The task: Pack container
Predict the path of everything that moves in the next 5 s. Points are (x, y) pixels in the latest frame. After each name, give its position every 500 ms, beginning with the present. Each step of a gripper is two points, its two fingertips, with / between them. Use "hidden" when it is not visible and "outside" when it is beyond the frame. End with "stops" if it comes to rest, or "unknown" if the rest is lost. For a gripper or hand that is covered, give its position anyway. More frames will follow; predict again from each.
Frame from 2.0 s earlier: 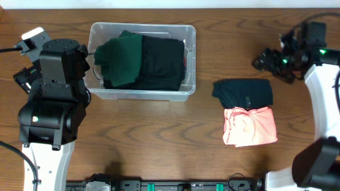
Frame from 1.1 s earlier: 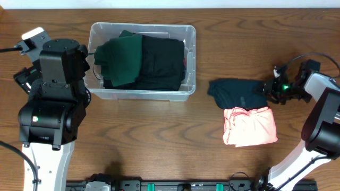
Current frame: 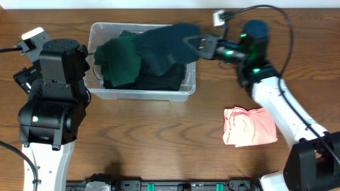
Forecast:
dark navy folded garment: (167, 47) (160, 59) (160, 68) (165, 71) stops
pink folded garment: (250, 126) (250, 126) (250, 126) (250, 126) (250, 126) (250, 126) (250, 126) (250, 126) (245, 124) (256, 81) (235, 62)
robot's right gripper: (184, 40)/(185, 40) (173, 65)/(175, 66) (176, 66)/(177, 67) (183, 70)/(184, 71) (177, 63)/(193, 62) (230, 53)/(251, 58) (284, 97)/(302, 113) (266, 115)/(283, 129) (263, 126)/(266, 130) (263, 72)/(263, 72) (231, 38)/(231, 38)

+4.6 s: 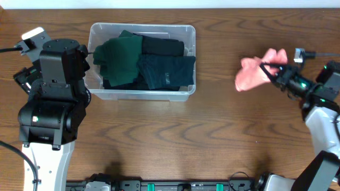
pink folded garment: (259, 70) (229, 60) (199, 50) (172, 37) (149, 22) (156, 36) (163, 49) stops
robot's right gripper: (259, 61)/(259, 61) (224, 37)/(224, 37) (193, 30)/(193, 30) (179, 12)/(179, 12) (154, 5)/(154, 5) (171, 50)/(171, 50) (181, 43)/(190, 40) (168, 25)/(168, 25) (157, 53)/(157, 53) (158, 47)/(158, 47) (185, 21)/(215, 8)

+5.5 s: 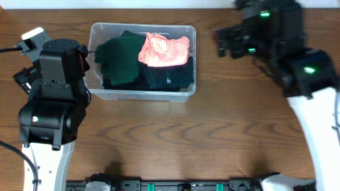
robot's left gripper: (27, 70)/(62, 51) (27, 70)/(62, 51) (27, 70)/(63, 51) (27, 70)/(63, 51) (27, 70)/(63, 51) (27, 70)/(63, 51) (27, 70)/(62, 51) (27, 73)/(63, 54) (15, 90)/(56, 72) (45, 101)/(83, 92) (55, 118)/(90, 109)
robot's right gripper: (216, 32)/(249, 23) (279, 52)/(322, 47) (263, 103)/(296, 105) (258, 114)/(287, 117) (254, 117)/(282, 121) stops

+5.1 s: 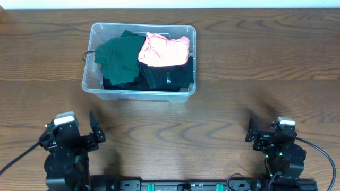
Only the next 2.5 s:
robot's left gripper: (56, 121)/(90, 112) (68, 128)/(99, 121) (80, 129)/(109, 123) (87, 130)/(114, 124) stops

